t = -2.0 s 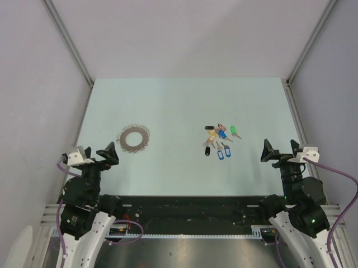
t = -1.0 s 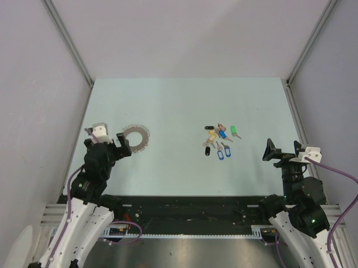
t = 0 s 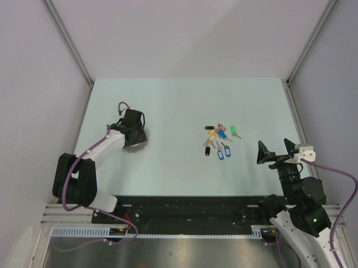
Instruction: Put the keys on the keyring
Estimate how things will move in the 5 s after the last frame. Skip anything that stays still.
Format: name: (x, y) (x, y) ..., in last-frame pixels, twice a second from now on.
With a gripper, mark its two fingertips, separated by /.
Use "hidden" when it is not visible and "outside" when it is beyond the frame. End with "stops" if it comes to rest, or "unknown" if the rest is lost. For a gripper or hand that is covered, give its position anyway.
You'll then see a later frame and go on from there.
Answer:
robot's left gripper: (131, 143)/(142, 139) (129, 147)/(137, 144) (133, 147)/(136, 146) (137, 149)/(140, 148) (138, 151)/(140, 150) (137, 148)/(139, 148) (137, 147)/(139, 146) (137, 148)/(139, 148) (138, 148)/(138, 148) (136, 144)/(136, 144) (140, 132)/(140, 132)
robot's right gripper: (260, 141)/(284, 138) (258, 141)/(282, 138) (258, 141)/(282, 138) (258, 141)/(282, 138) (257, 142)/(281, 138) (257, 142)/(281, 138) (257, 142)/(281, 138) (257, 142)/(281, 138) (257, 142)/(281, 138) (256, 142)/(280, 138) (245, 146)/(267, 137)

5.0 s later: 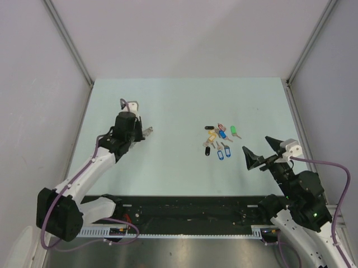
metal disc with keyrings: (138, 137) (156, 139) (171, 142) (180, 147) (183, 149) (185, 150) (187, 151) (187, 152) (187, 153) (188, 154) (189, 156)
robot's left gripper: (141, 131)/(141, 131) (157, 129)/(157, 129) (172, 133)/(172, 133) (177, 132)/(177, 132) (182, 134)/(182, 134) (185, 136)/(185, 136) (187, 137)/(187, 137) (179, 133)/(184, 142) (178, 143)/(182, 150) (185, 148)/(187, 153) (185, 141)/(190, 152)
robot's right gripper: (243, 146)/(265, 136) (216, 153)/(231, 142) (200, 150)/(212, 139) (191, 142)/(198, 131) (189, 137)/(191, 131) (187, 138)/(187, 135) (185, 140)/(185, 139) (186, 141)/(186, 141) (189, 143)/(189, 143) stops

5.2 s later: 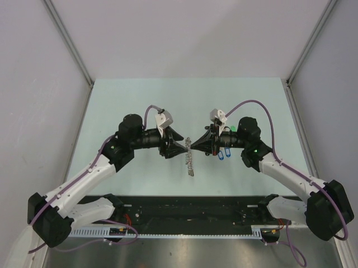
metal disc with keyrings: (189, 156) (189, 156) (188, 159) (187, 160) (187, 158) (187, 158) (187, 159) (186, 161) (186, 159) (179, 153) (169, 149)
robot's left gripper: (184, 139)/(188, 149) (185, 140)/(188, 149) (184, 144)/(186, 152) (184, 144)/(185, 154) (185, 147)/(185, 153) (187, 151)/(187, 154) (187, 152)/(187, 153) (186, 152)/(186, 152) (184, 153)/(184, 153) (176, 145)/(176, 145) (165, 140)/(165, 140)
robot's right gripper: (191, 146)/(191, 146) (190, 147)/(190, 147) (189, 148)/(189, 148) (189, 150)/(189, 150) (188, 148)/(188, 148) (188, 149)/(188, 149) (188, 150)/(188, 150) (187, 153)/(188, 146) (197, 141)/(208, 125) (206, 133)/(222, 125) (214, 145)/(225, 145)

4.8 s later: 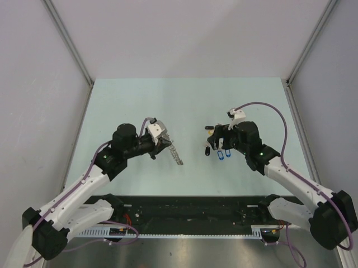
metal disc with keyrings: (173, 149) (165, 149) stops
key with blue tag: (219, 151) (219, 151) (220, 151) (221, 151) (221, 151) (222, 153) (211, 164) (205, 169) (202, 169) stops
robot's left gripper: (171, 143)/(171, 143) (163, 140)/(163, 140) (161, 138)/(161, 138) stops
robot's right gripper: (208, 139)/(223, 135) (218, 147)/(225, 148) (219, 148)/(222, 148) (221, 147)/(221, 147) (221, 145)/(221, 145) (225, 149)/(225, 149) (212, 158)/(212, 158) (199, 164)/(199, 164) (195, 160)/(198, 156) (201, 166)/(204, 163) (197, 162)/(199, 160)

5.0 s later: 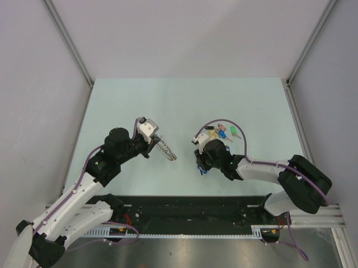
key with blue tag: (202, 169) (202, 169) (202, 168) (205, 152) (228, 161) (219, 165) (215, 166) (215, 166) (215, 166) (215, 166) hidden
robot's right gripper: (197, 162)/(199, 160) (198, 163)/(199, 162) (199, 164)/(199, 164) (207, 148)/(207, 148) (230, 158)/(230, 158) (216, 164)/(216, 164) (204, 162)/(206, 156) (211, 164)/(214, 160) (206, 160)/(211, 157) (210, 164)/(214, 162) (210, 164)/(212, 163)

